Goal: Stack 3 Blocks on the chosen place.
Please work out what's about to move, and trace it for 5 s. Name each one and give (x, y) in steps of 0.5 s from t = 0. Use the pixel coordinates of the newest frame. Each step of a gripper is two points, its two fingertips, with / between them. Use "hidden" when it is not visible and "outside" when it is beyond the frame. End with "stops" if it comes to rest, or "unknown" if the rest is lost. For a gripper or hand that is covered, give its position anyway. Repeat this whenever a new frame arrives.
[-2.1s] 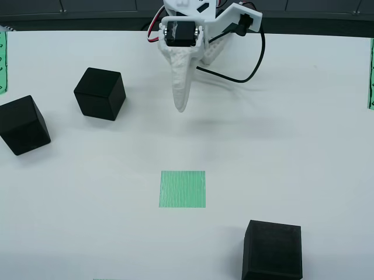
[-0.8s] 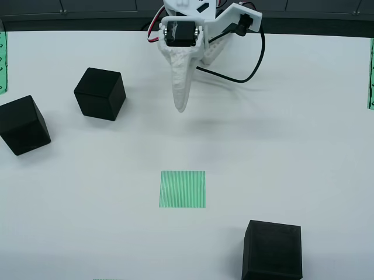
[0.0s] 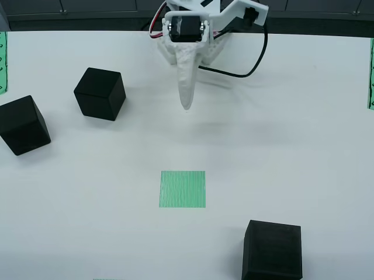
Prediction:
black cube: (272, 253) (272, 253) (272, 253) (272, 253) (272, 253) (271, 254) (267, 234) (232, 205) (182, 177) (175, 172) (179, 174)
gripper: (187, 108)/(187, 108) (202, 127)/(214, 126) (210, 161)/(271, 163) (201, 212)/(282, 216) (229, 242)/(306, 240) (241, 254)/(307, 252) (249, 236)/(293, 235) (188, 193)/(234, 195) (149, 165)/(188, 168) (155, 168)/(193, 171) (158, 167)/(196, 169)

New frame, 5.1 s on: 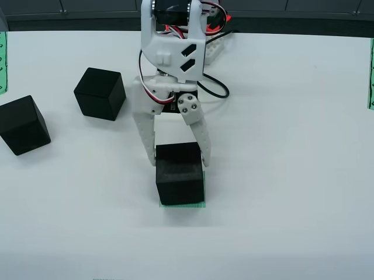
black cube: (100, 94) (100, 94) (100, 94) (100, 94) (100, 94) (100, 94) (100, 94) (100, 94) (102, 94) (113, 104) (136, 127)
gripper: (158, 168)/(196, 170) (154, 170)/(198, 174) (140, 155)/(190, 161) (151, 107)/(196, 117) (116, 100)/(137, 125) (75, 70)/(112, 82) (68, 72)/(106, 79) (68, 80)/(106, 86) (79, 86)/(117, 90) (90, 97)/(119, 101) (92, 103)/(126, 111)

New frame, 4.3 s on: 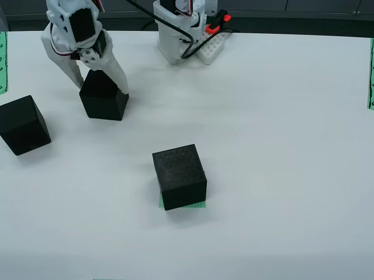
black cube: (104, 95) (127, 118) (149, 140) (165, 152) (176, 159) (176, 162) (163, 167) (104, 185) (45, 203) (9, 214) (8, 215)
gripper: (88, 94)/(121, 98) (86, 95)/(118, 101) (122, 131)/(160, 140) (157, 145)/(198, 152) (152, 149)/(203, 159) (144, 150)/(213, 164) (140, 152)/(207, 167) (125, 145)/(177, 156) (65, 127)/(112, 146) (67, 115)/(113, 134) (44, 98)/(51, 126)

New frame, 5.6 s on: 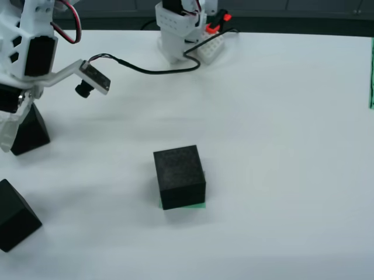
black cube: (8, 215) (8, 215) (8, 215) (8, 215) (2, 213) (32, 184) (97, 163) (171, 145) (172, 151) (170, 157) (172, 155)
gripper: (3, 156)/outside outside outside/(1, 209) outside/(5, 223) outside/(3, 227) (13, 178)/(34, 199) (87, 133)/(115, 152) (153, 135)/(187, 150) (154, 143)/(189, 157) (155, 146)/(189, 160) (157, 140)/(197, 156)

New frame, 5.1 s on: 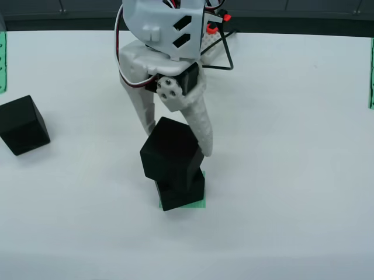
black cube: (22, 125) (22, 125) (22, 125) (22, 125) (22, 124) (22, 119) (36, 110) (72, 92) (110, 83) (149, 105) (153, 119)
gripper: (157, 139)/(202, 157) (131, 107)/(180, 127) (24, 57)/(34, 85) (20, 86)/(25, 117) (13, 102)/(16, 133) (10, 106)/(12, 133) (15, 98)/(19, 118) (18, 53)/(38, 71) (91, 70)/(132, 81) (128, 93)/(169, 102) (122, 98)/(191, 113)

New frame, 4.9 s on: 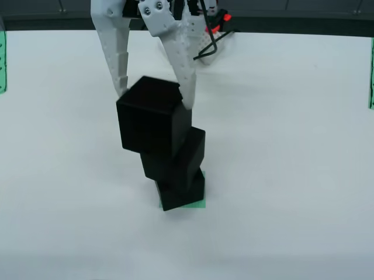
black cube: (154, 116) (147, 129) stops
gripper: (126, 100)/(180, 111) (115, 96)/(194, 114) (103, 72)/(183, 89) outside outside (187, 83)/(187, 83) (191, 103)/(191, 103) (186, 112)/(186, 112) (183, 112)/(183, 112) stops

